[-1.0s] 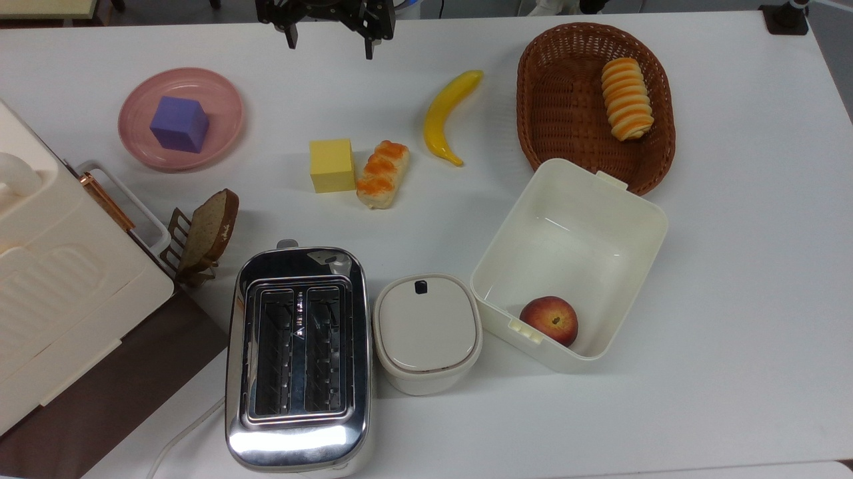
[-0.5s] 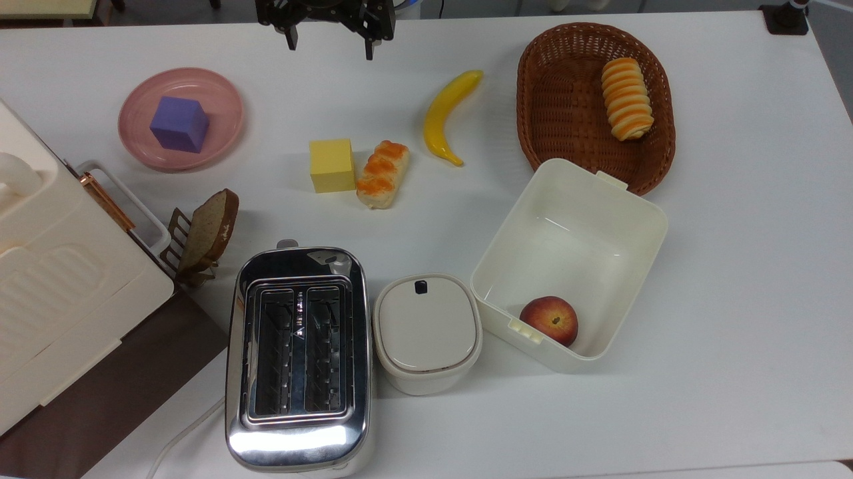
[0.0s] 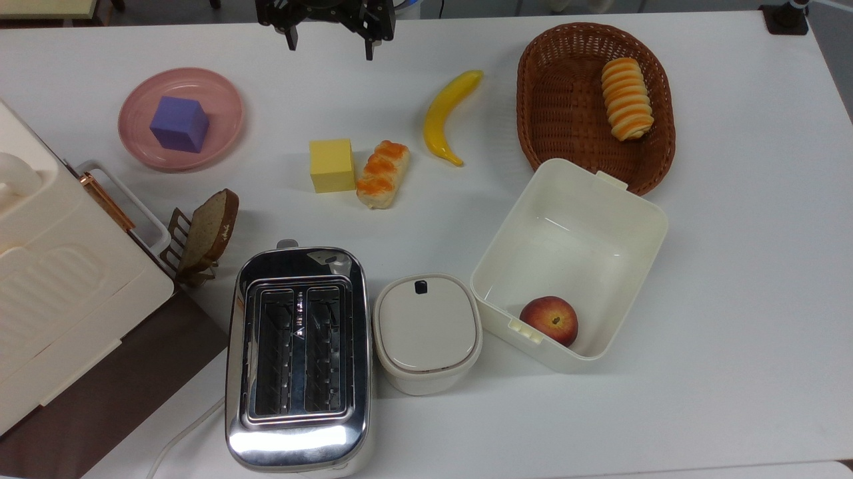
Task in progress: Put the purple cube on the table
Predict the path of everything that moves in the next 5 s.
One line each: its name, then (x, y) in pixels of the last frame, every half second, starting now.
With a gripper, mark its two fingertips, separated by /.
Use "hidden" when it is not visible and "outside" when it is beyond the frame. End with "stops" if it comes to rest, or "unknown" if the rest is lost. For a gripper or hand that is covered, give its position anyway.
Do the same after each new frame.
purple cube: (179, 124) (179, 124) (179, 124) (179, 124) (179, 124) (175, 124) (189, 108) (256, 105) (301, 113) (320, 150) (329, 171)
yellow cube: (332, 165) (332, 165) (332, 165) (332, 165) (332, 165) (332, 165) (332, 165) (332, 165) (332, 168) (334, 200) (335, 209)
black robot gripper: (293, 49)/(369, 60) (260, 47)/(336, 56) (163, 54)/(234, 60) (120, 93)/(184, 104) (136, 109)/(196, 120) (145, 114)/(192, 124) (164, 99)/(207, 110) (234, 99)/(276, 106) (279, 109)/(321, 115) (299, 147)/(341, 154) (294, 157)/(356, 162)

